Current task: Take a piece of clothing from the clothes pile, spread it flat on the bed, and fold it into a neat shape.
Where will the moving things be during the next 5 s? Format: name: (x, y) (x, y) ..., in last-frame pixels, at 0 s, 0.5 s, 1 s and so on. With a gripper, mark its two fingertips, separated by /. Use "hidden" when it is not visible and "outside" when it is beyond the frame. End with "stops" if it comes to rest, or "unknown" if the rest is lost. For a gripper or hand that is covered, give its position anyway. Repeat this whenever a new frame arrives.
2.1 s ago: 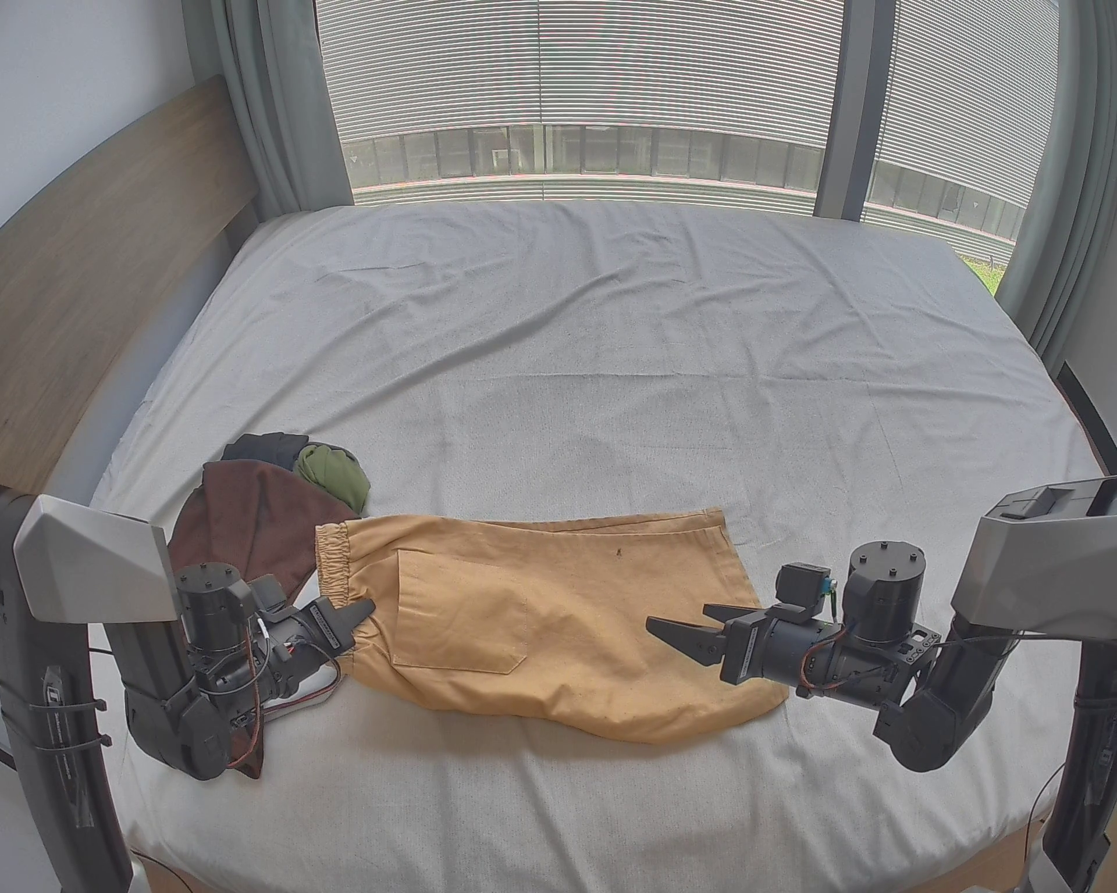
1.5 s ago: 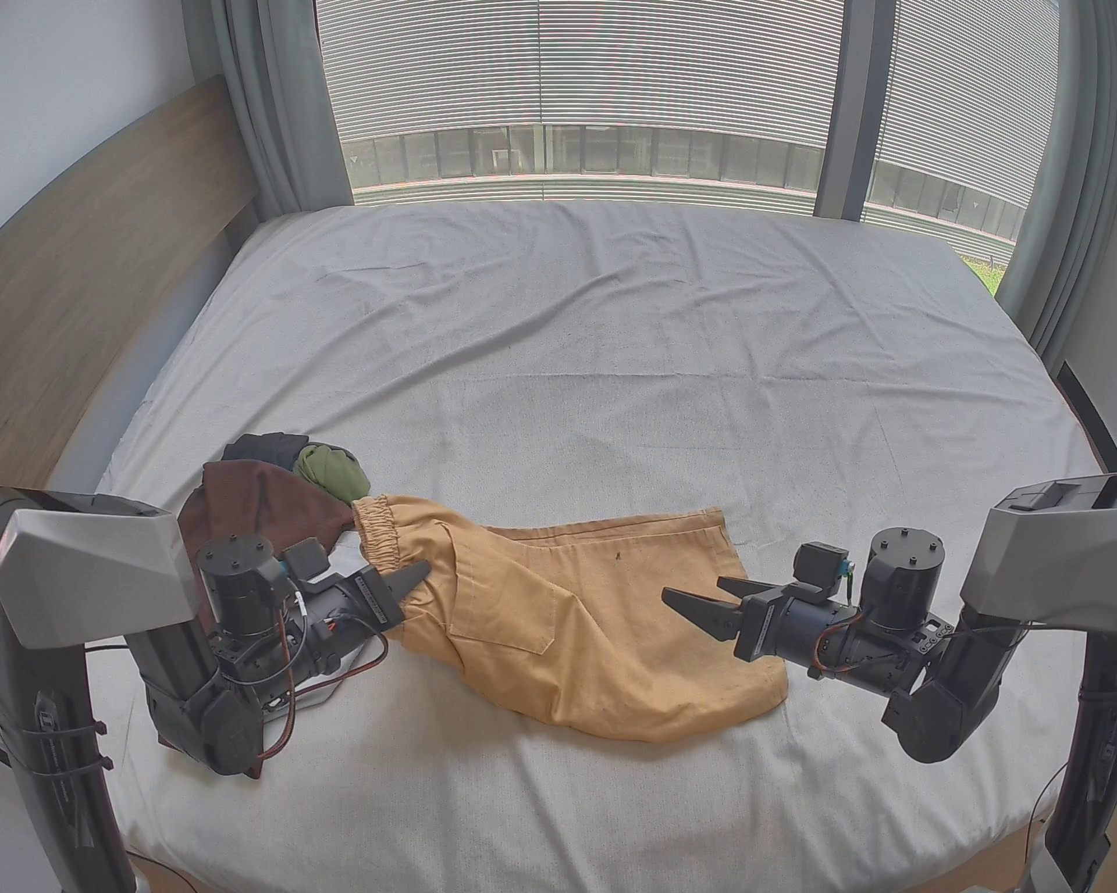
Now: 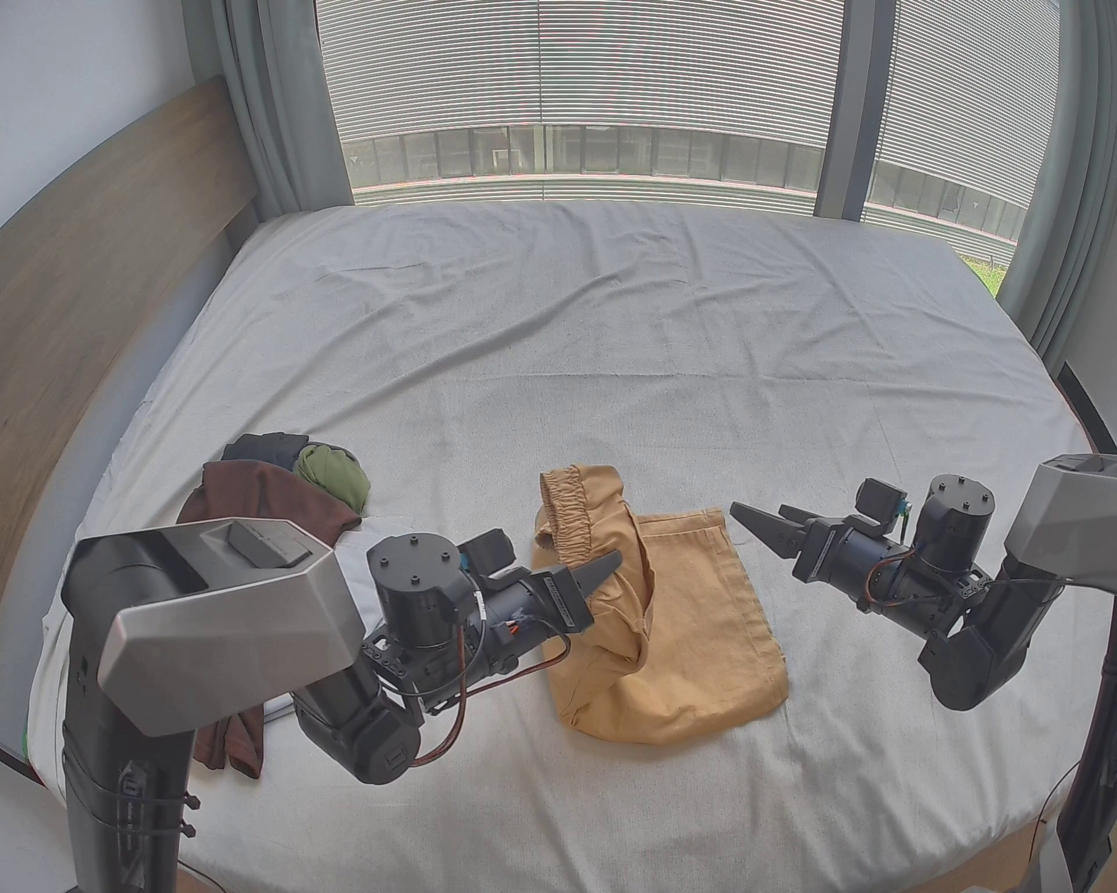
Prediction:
tan shorts: (651, 617) (661, 620) (666, 625) (675, 628) stops
robot's left gripper: (608, 555)/(616, 554) (654, 569)/(662, 567) (663, 586)/(671, 584) (635, 606)/(694, 595) (586, 606)/(652, 596) (517, 582)/(581, 569) (421, 563)/(476, 555) (364, 596)/(428, 622) (358, 640)/(419, 681) (358, 647)/(419, 688) (357, 649)/(418, 689)
robot's right gripper: (736, 503)/(784, 505) (754, 486)/(798, 493) (764, 475)/(807, 484) (763, 476)/(806, 485) (759, 483)/(802, 491) (748, 523)/(793, 531) (730, 575)/(779, 573) (737, 612)/(789, 608) (762, 631)/(814, 634) (753, 651)/(805, 656) (725, 661)/(777, 668)

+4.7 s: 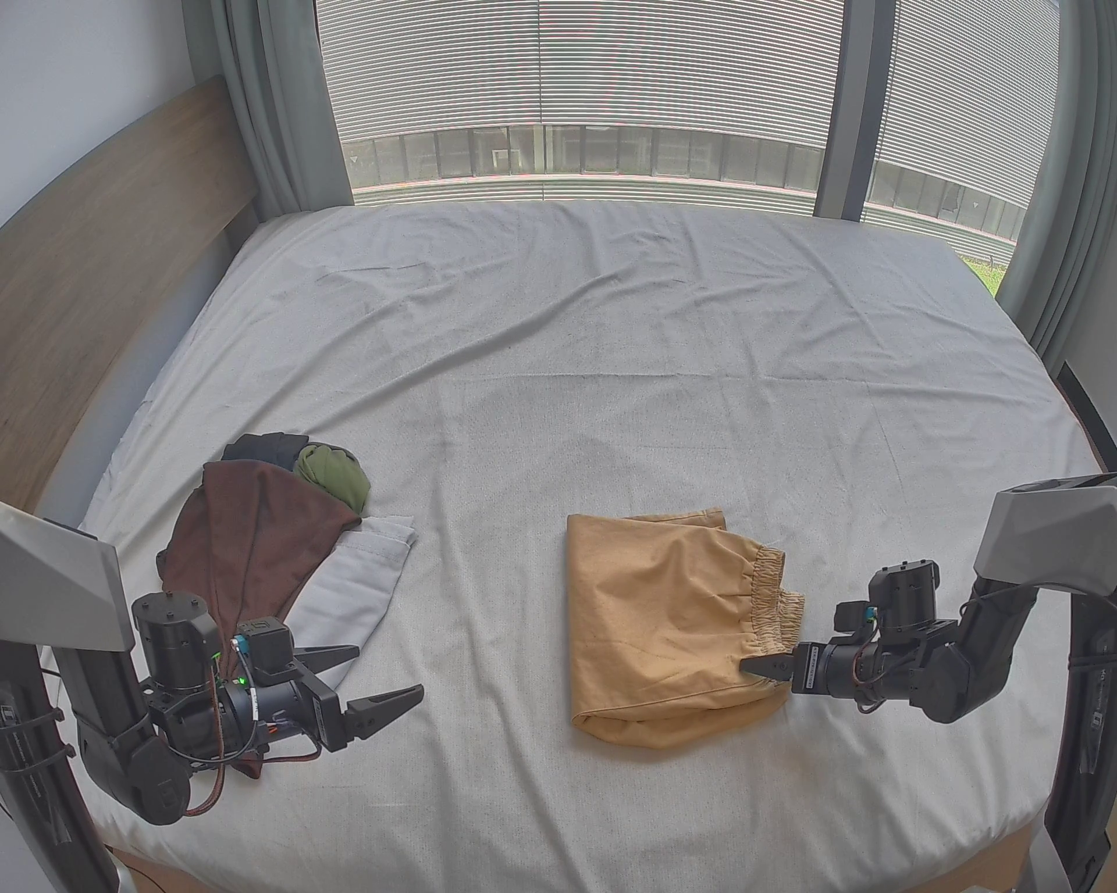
tan shorts: (677, 628) (677, 628) (677, 628) (679, 628) (668, 624) (658, 612) (654, 588) (650, 549) (641, 486) (627, 433) (607, 391)
robot's right gripper: (744, 660)/(796, 665) (715, 664)/(768, 672) (711, 670)/(761, 677) (730, 672)/(740, 673) (722, 644)/(731, 645) (697, 618)/(706, 618) (694, 574)/(703, 575) (685, 504)/(694, 506) (675, 422)/(685, 426) (659, 371)/(669, 377) (635, 338)/(644, 343)

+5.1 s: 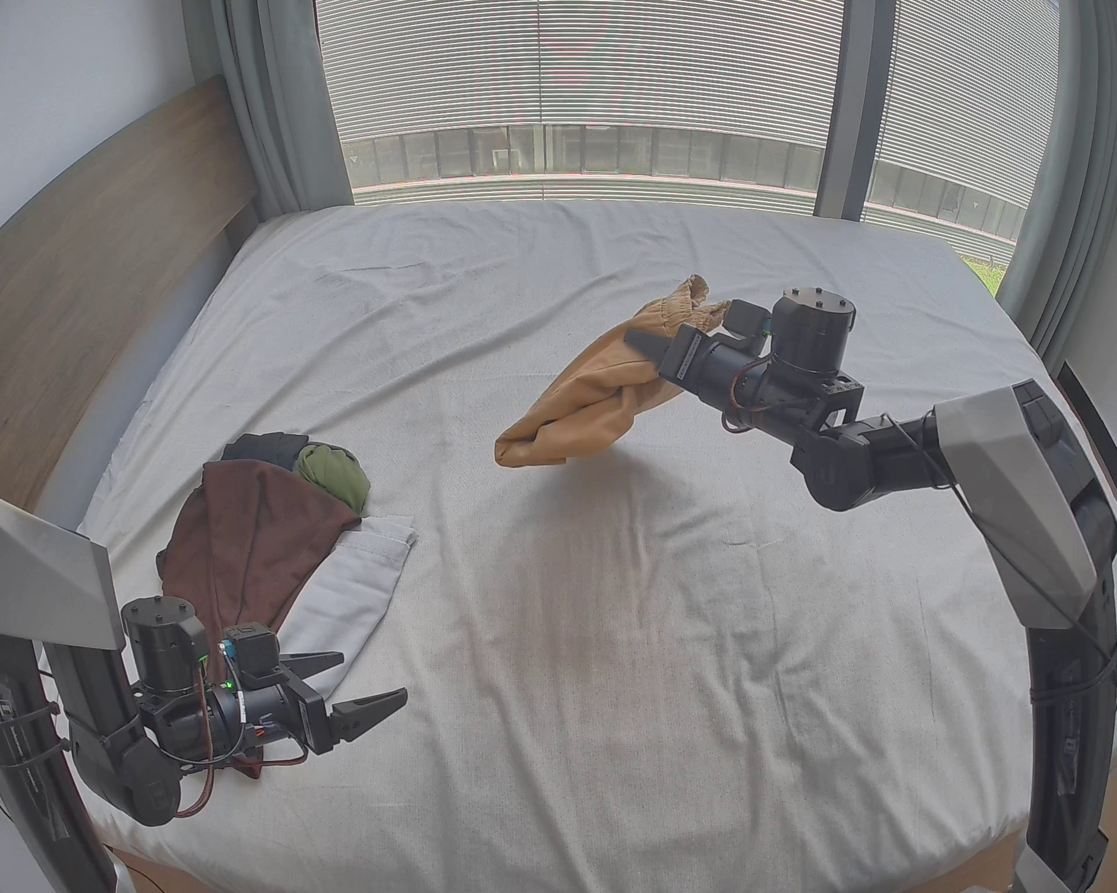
tan shorts: (602, 384) (593, 446) (611, 469) (628, 492) stops
robot's left gripper: (342, 655)/(402, 693) (338, 661)/(398, 698) (339, 661)/(398, 699) (339, 661)/(398, 699) (338, 658)/(397, 695) (337, 655)/(396, 693) (337, 654)/(397, 692) (337, 655)/(396, 693) (321, 601)/(378, 636) (234, 532)/(277, 573) (149, 631)/(181, 690)
robot's right gripper: (631, 331)/(640, 336) (622, 402)/(630, 406) (659, 485)/(668, 489) (664, 501)/(686, 510) (638, 586)/(694, 602) (594, 498)/(650, 521) (640, 473)/(686, 501) (644, 516)/(691, 540) (681, 423)/(730, 453) (890, 341)/(925, 369) outside

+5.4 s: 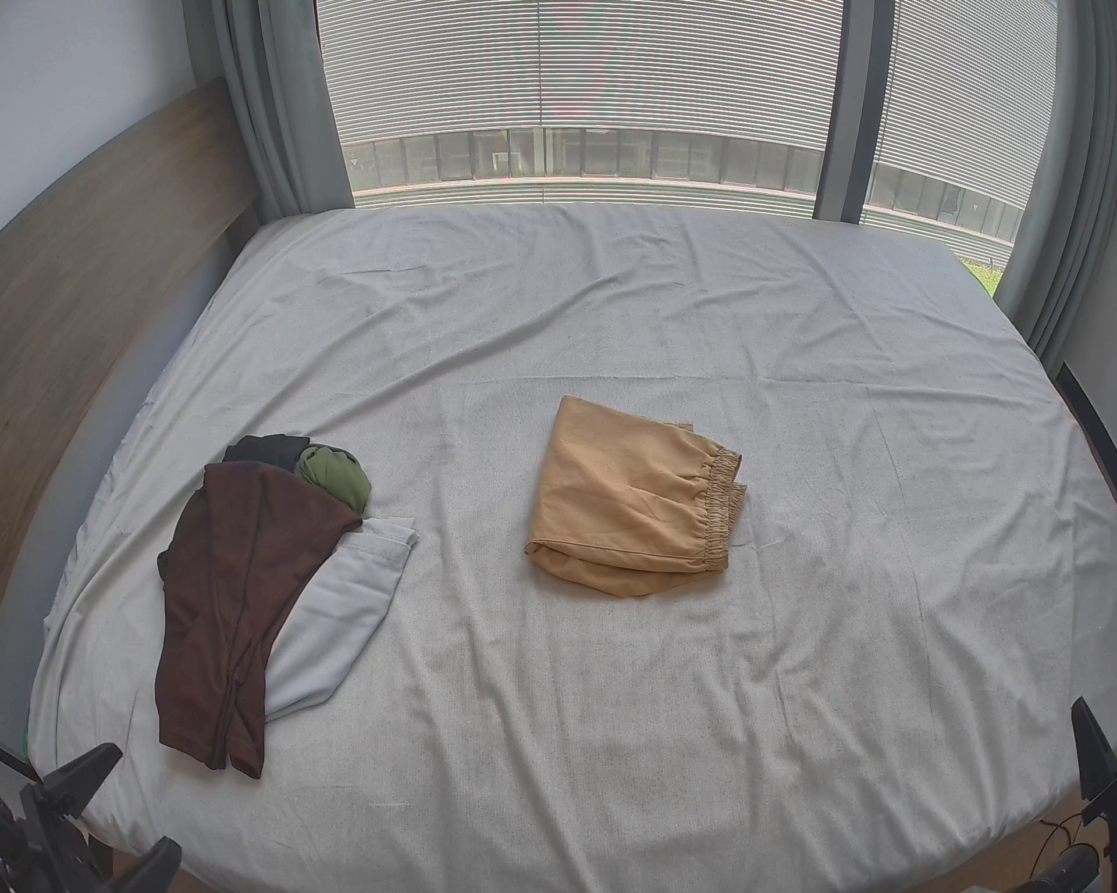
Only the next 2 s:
robot's left gripper: (116, 744)/(166, 838) (42, 742)/(117, 781) (46, 746)/(125, 789) stops
robot's right gripper: (1084, 693)/outside (1071, 726)/outside (1065, 735)/outside (1056, 743)/outside (1053, 745)/(1112, 704)

